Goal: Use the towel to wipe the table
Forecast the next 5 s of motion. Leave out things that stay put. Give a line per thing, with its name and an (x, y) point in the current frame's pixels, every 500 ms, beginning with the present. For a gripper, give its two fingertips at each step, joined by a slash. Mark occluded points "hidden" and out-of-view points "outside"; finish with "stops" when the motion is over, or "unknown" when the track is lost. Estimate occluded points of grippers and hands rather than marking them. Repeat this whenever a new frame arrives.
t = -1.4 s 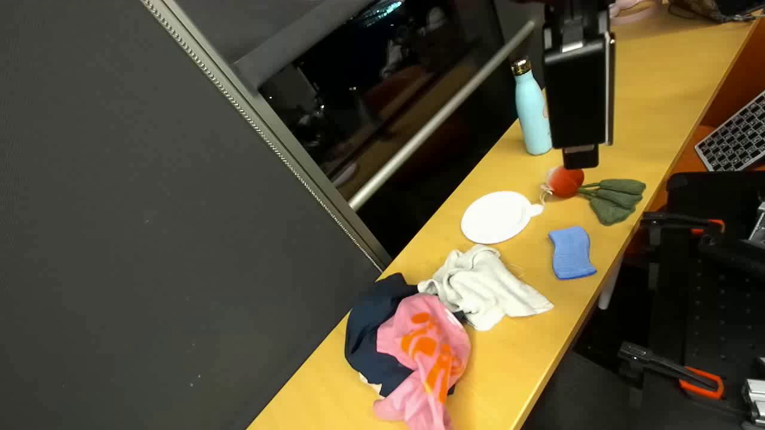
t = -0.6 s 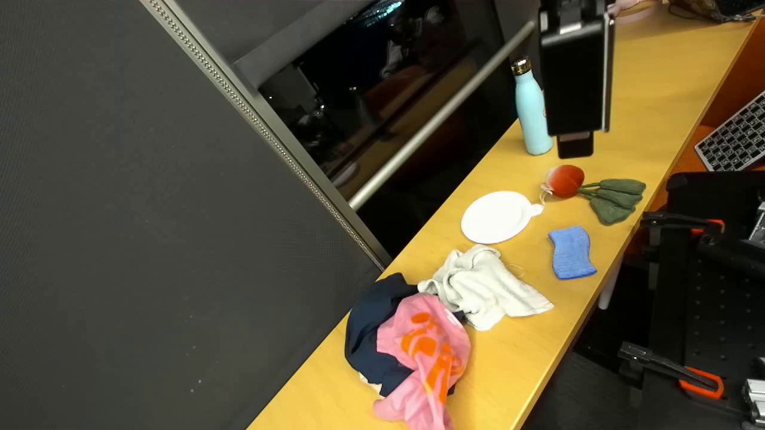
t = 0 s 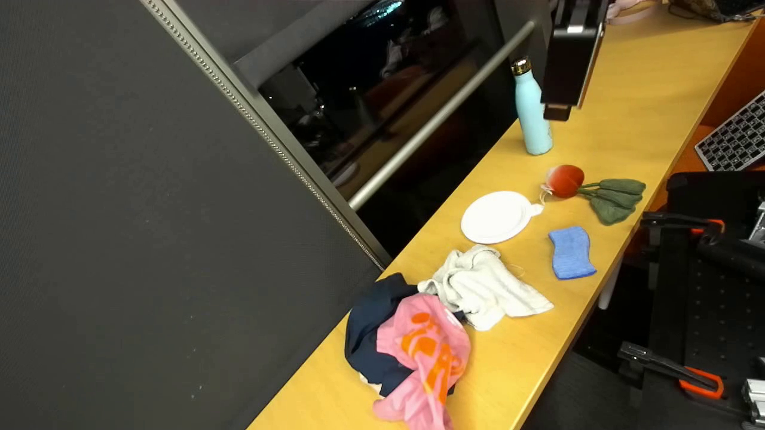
white towel: (484, 288) (484, 288) (484, 288) (484, 288) (484, 288) (485, 288) (486, 288) (493, 279) (505, 261) (516, 244) (515, 245)
white round lid: (498, 216) (498, 216) (498, 216) (498, 216) (498, 216) (498, 216) (498, 216) (498, 213) (498, 204) (496, 195) (496, 195)
blue sponge: (571, 253) (571, 253) (571, 253) (571, 253) (571, 253) (571, 253) (571, 253) (575, 247) (581, 234) (586, 221) (586, 221)
gripper: (576, 51)/(557, 115) (565, 103)/(538, 151) (556, 162)/(529, 201) (547, 177)/(521, 212) (519, 200)/(496, 231) (520, 245)/(500, 277) (517, 259)/(506, 276) (525, 263)/(524, 264) (547, 226)/(546, 227) (559, 199)/(551, 209) (542, 183)/(520, 208)

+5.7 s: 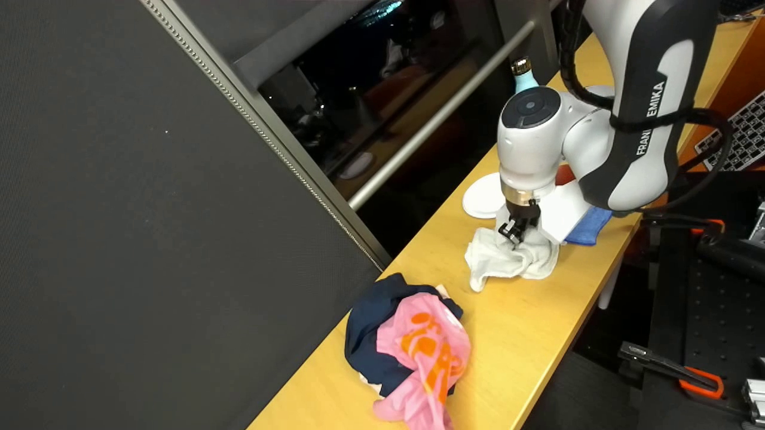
white towel: (514, 247) (513, 254) (497, 263) (491, 234) (497, 249) (503, 273) (508, 309) (539, 298) (552, 250) (542, 222) (513, 231)
white round lid: (496, 195) (496, 195) (496, 193) (494, 180) (494, 179) (494, 177) (494, 176) hidden (494, 176) stops
blue sponge: (587, 221) (591, 223) (594, 225) (594, 225) (595, 225) (596, 225) (596, 225) hidden (608, 210) (602, 192) (592, 193)
red plush radish with green leaves: (598, 188) (598, 188) (598, 188) (598, 188) (598, 188) (598, 188) (598, 188) (598, 187) (599, 183) (599, 169) (600, 168)
gripper: (531, 222)/(517, 238) (526, 240)/(524, 243) (505, 250)/(503, 253) (500, 217)/(498, 220) (512, 224)/(510, 227) (497, 260)/(494, 263) (499, 298)/(497, 302) (541, 282)/(539, 285) (558, 236)/(555, 239) (549, 207)/(546, 210) (517, 206)/(514, 208)

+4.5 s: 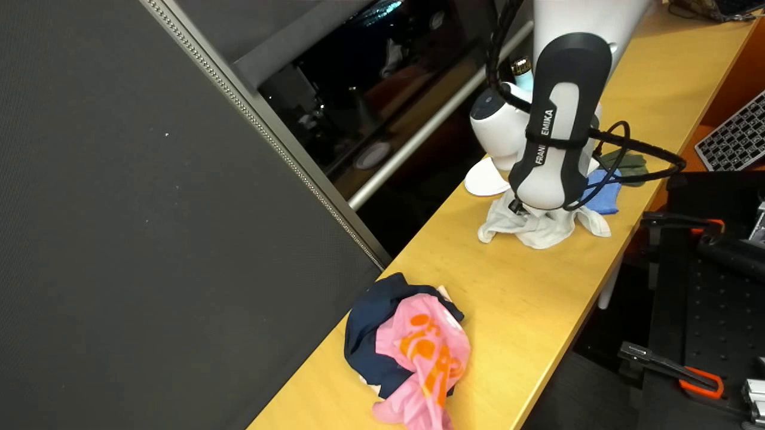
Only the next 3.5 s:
white towel: (541, 220) (511, 232) (483, 249) (485, 289) (514, 298) (521, 296) (528, 294) (532, 293)
blue sponge: (601, 191) (592, 193) (583, 195) hidden hidden hidden hidden hidden
gripper: (547, 207)/(545, 209) (514, 207)/(512, 209) (483, 238)/(480, 240) (482, 285)/(480, 288) (509, 288)/(507, 291) (530, 278)/(524, 288) (550, 254)/(530, 283) (558, 223)/(530, 256)

